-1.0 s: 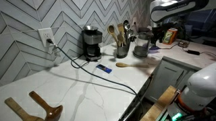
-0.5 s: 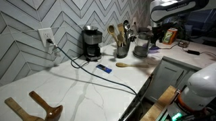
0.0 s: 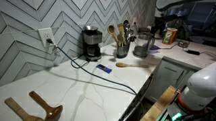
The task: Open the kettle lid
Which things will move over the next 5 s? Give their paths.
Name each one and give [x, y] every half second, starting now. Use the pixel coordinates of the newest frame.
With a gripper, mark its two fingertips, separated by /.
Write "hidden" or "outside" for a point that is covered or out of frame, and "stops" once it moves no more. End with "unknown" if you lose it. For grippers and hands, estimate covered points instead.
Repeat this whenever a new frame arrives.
gripper: [160, 35]/[153, 38] [152, 29]/[148, 29] [145, 30]/[145, 30] [144, 32]/[144, 32] [143, 33]/[143, 33] [143, 34]/[143, 34] [149, 34]/[149, 34] [151, 32]/[151, 32] [147, 32]/[147, 32] [146, 33]/[146, 33] [144, 34]/[144, 34]

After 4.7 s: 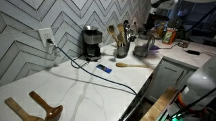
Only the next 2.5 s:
round kettle lid: [144, 35] [144, 36] [144, 35] [146, 33] [148, 31] [149, 30]
gripper: [145, 34]/[145, 34] [144, 34]/[144, 34] [143, 34]/[143, 34] [146, 33]/[146, 33] [152, 28]/[152, 28] [158, 25]/[158, 25]

